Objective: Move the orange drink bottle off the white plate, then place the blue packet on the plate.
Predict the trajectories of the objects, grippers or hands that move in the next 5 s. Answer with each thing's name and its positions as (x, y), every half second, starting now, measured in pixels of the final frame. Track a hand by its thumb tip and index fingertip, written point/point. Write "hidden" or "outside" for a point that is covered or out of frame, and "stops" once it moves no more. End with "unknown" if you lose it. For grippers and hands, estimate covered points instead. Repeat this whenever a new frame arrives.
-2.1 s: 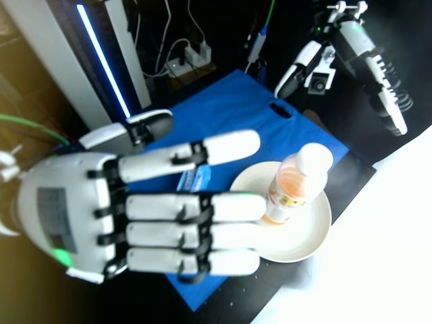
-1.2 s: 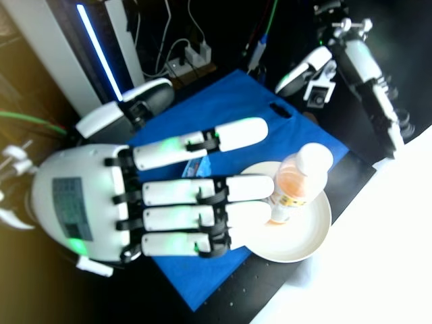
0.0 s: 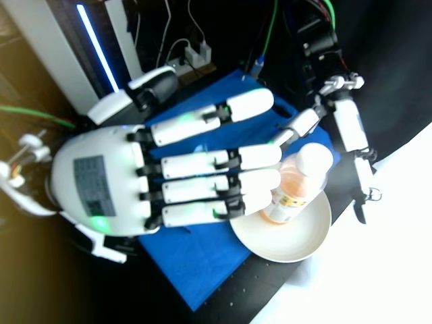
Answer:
orange drink bottle with white cap: (297, 184) (296, 184) (291, 182) (285, 177) (290, 153) (284, 111) (263, 79) (251, 72) (245, 82) (239, 91) (236, 95)
left robot hand: (175, 76)/(271, 97) (178, 76)/(274, 97) (179, 72)/(276, 87) (180, 72)/(277, 86) (181, 72)/(279, 90) (183, 71)/(280, 91) (183, 71)/(280, 88) stops
right robot hand: (269, 146)/(363, 222) (266, 146)/(345, 229) (267, 151)/(317, 231) (263, 146)/(288, 214) (258, 133)/(280, 193) (244, 108)/(270, 160) (231, 77)/(258, 128) (222, 68)/(248, 117) (217, 75)/(240, 121) (212, 81)/(232, 125) (212, 87)/(230, 131)

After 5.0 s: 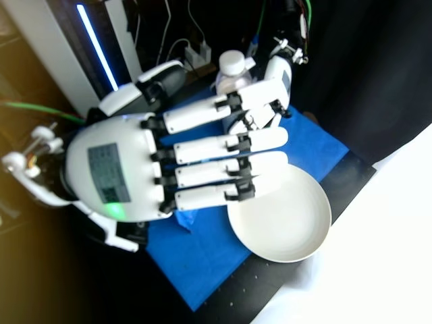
blue packet: (192, 188) (192, 188) (192, 188) (192, 188) (192, 188) (191, 188) (185, 187) (193, 190) (224, 191) (255, 193) (274, 196)
left robot hand: (184, 71)/(281, 87) (183, 70)/(279, 84) (180, 73)/(277, 86) (181, 118)/(261, 144) (169, 131)/(240, 161) (167, 154)/(222, 176) (169, 177)/(204, 189) (177, 181)/(213, 190) (210, 181)/(245, 190) (242, 182)/(278, 189) (264, 184)/(299, 190)
right robot hand: (212, 87)/(230, 131) (216, 78)/(257, 125) (226, 55)/(277, 115) (243, 49)/(320, 121) (254, 38)/(340, 107) (254, 36)/(341, 104) (250, 35)/(336, 105) (253, 35)/(337, 106) (252, 33)/(337, 105) (252, 30)/(336, 105) (250, 29)/(335, 105)

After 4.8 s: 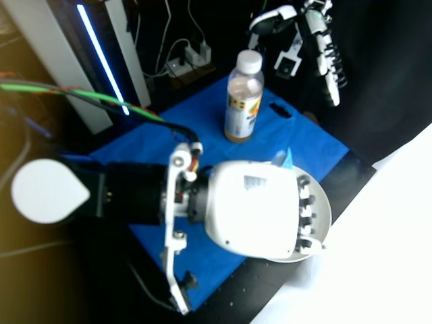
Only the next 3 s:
blue packet: (273, 194) (275, 199) (273, 202) (269, 204) (266, 206) stops
left robot hand: (262, 182)/(297, 189) (266, 187)/(303, 191) (263, 177)/(316, 185) (257, 164)/(330, 177) (251, 151)/(345, 169) (225, 88)/(329, 98) (199, 25)/(313, 28)
right robot hand: (251, 29)/(335, 105) (248, 28)/(334, 105) (246, 28)/(331, 105) (244, 27)/(329, 105) (243, 27)/(326, 105) (256, 19)/(340, 88) (268, 11)/(355, 71)

